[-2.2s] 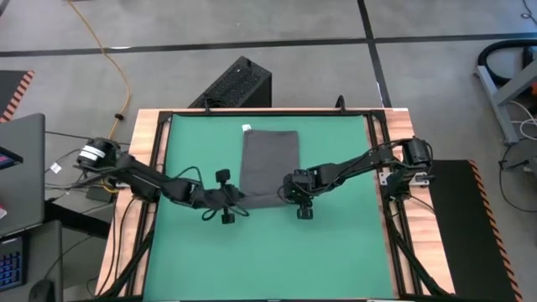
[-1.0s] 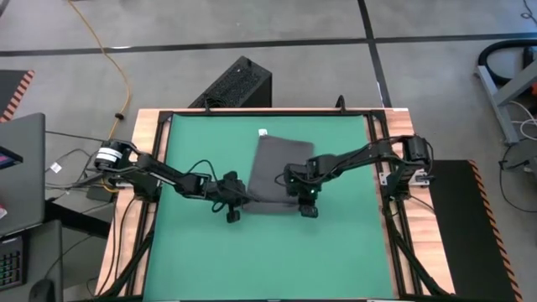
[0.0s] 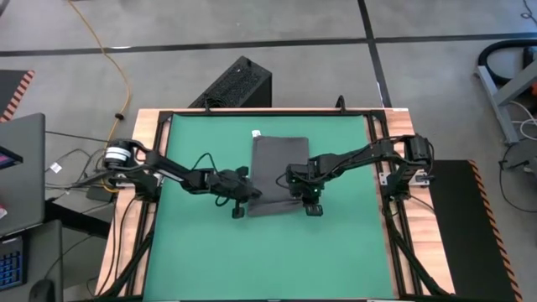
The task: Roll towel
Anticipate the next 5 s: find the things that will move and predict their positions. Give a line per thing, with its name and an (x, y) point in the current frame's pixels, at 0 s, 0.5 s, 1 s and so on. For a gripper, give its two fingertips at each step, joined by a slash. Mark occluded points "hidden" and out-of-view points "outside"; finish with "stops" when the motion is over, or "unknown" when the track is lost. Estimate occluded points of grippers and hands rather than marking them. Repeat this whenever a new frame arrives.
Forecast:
robot's left gripper: (260, 196)/(260, 196) (257, 198)/(257, 198) (253, 200)/(253, 200) (253, 200)/(253, 200) (252, 200)/(252, 200) (253, 200)/(253, 200) (252, 200)/(252, 200) (250, 203)/(250, 203) (251, 184)/(251, 184) (266, 195)/(266, 195) (262, 198)/(262, 198)
robot's right gripper: (304, 206)/(303, 206) (304, 209)/(304, 208) (304, 205)/(304, 204) (308, 211)/(308, 210) (309, 205)/(309, 205) (313, 202)/(313, 201) (312, 201)/(312, 200) (311, 201)/(312, 201) stops

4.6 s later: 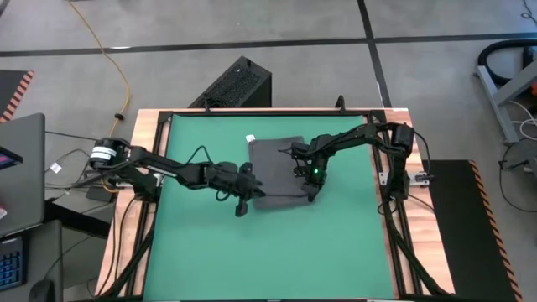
robot's left gripper: (266, 195)/(266, 195) (262, 200)/(262, 200) (260, 199)/(260, 199) (260, 199)/(260, 199) (261, 204)/(261, 204) (260, 205)/(260, 205) (259, 205)/(259, 205) (259, 203)/(259, 203) (259, 202)/(259, 202) (259, 203)/(259, 203) (263, 211)/(263, 211)
robot's right gripper: (309, 200)/(309, 200) (308, 200)/(308, 199) (308, 200)/(308, 199) (308, 200)/(308, 200) (308, 200)/(308, 199) (307, 184)/(308, 182) (311, 186)/(309, 183) (305, 206)/(298, 196) (303, 202)/(298, 192) (304, 196)/(304, 195) (311, 209)/(310, 209)

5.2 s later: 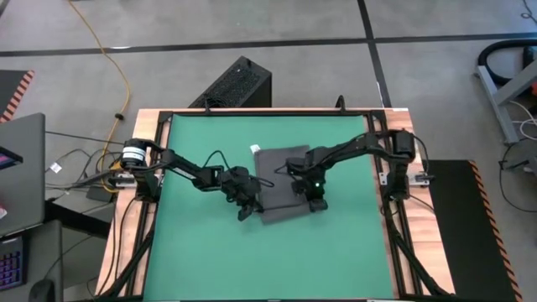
robot's left gripper: (263, 212)/(263, 212) (266, 204)/(266, 204) (269, 212)/(269, 212) (268, 216)/(268, 216) (271, 212)/(271, 212) (272, 200)/(272, 200) (269, 203)/(269, 203) (267, 206)/(267, 206) (265, 213)/(265, 213) stops
robot's right gripper: (313, 211)/(313, 210) (312, 210)/(312, 210) (308, 211)/(308, 210) (306, 210)/(305, 209) (305, 211)/(305, 211) (306, 214)/(306, 213) (306, 213)/(305, 209) (304, 207)/(304, 201) (320, 206)/(314, 196) (312, 217)/(302, 208) (306, 221)/(300, 214)

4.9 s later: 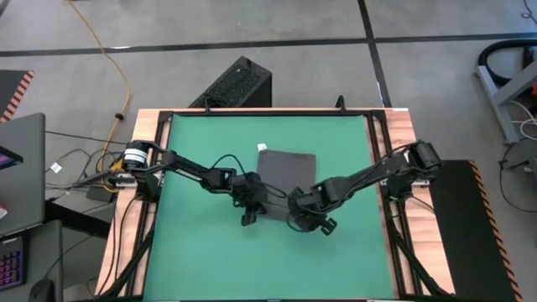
robot's left gripper: (264, 213)/(264, 213) (263, 214)/(263, 214) (260, 214)/(260, 214) (259, 214)/(259, 214) (265, 207)/(265, 207) (265, 205)/(265, 205) (269, 199)/(269, 199) (272, 197)/(272, 197) (274, 206)/(274, 206) (277, 212)/(277, 212) (272, 214)/(272, 214)
robot's right gripper: (306, 222)/(299, 214) (304, 223)/(298, 217) (308, 222)/(303, 216) (309, 217)/(304, 213) (323, 189)/(323, 186) (319, 195)/(317, 187) (312, 223)/(304, 212) (303, 226)/(295, 216) (306, 228)/(299, 218) (302, 230)/(295, 219) (299, 227)/(293, 217)

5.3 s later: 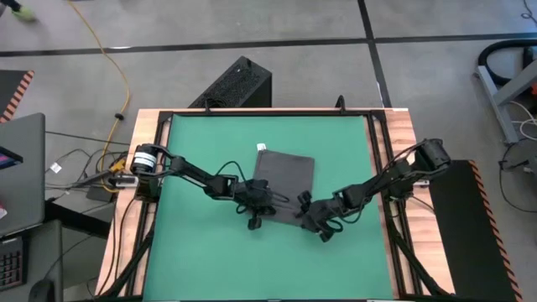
dark grey towel: (283, 187) (283, 187) (282, 187) (281, 186) (279, 187) (278, 187) (276, 188) (276, 191) (277, 194) (278, 196) (279, 197)
robot's left gripper: (271, 213)/(271, 213) (270, 212)/(270, 212) (270, 213)/(270, 213) (270, 214)/(270, 214) (272, 215)/(272, 215) (267, 201)/(267, 201) (257, 202)/(257, 202) (257, 210)/(257, 210) (264, 200)/(264, 200) (261, 206)/(261, 206) (258, 208)/(258, 208)
robot's right gripper: (302, 226)/(296, 216) (308, 228)/(303, 217) (309, 224)/(304, 213) (306, 215)/(305, 209) (303, 216)/(303, 215) (303, 216)/(303, 215) (304, 218)/(303, 217) (303, 223)/(302, 221) (304, 222)/(303, 221) (306, 226)/(305, 225) (307, 228)/(306, 226)

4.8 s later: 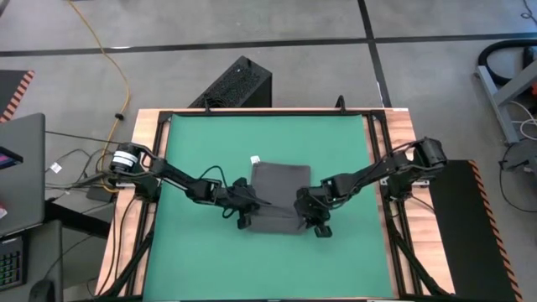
dark grey towel: (279, 198) (279, 196) (279, 193) (277, 192) (276, 191) (275, 189) (273, 186) stops
robot's left gripper: (258, 207)/(258, 207) (257, 208)/(257, 208) (257, 208)/(257, 208) (257, 208)/(257, 208) (257, 208)/(257, 208) (257, 208)/(257, 208) (257, 206)/(257, 206) (255, 204)/(255, 204) (256, 183)/(256, 183) (275, 205)/(275, 205) (273, 202)/(273, 202)
robot's right gripper: (307, 228)/(307, 227) (305, 221)/(304, 220) (306, 216)/(306, 215) (306, 209)/(306, 208) (299, 203)/(300, 203) (297, 193)/(298, 193) (301, 192)/(302, 192) stops

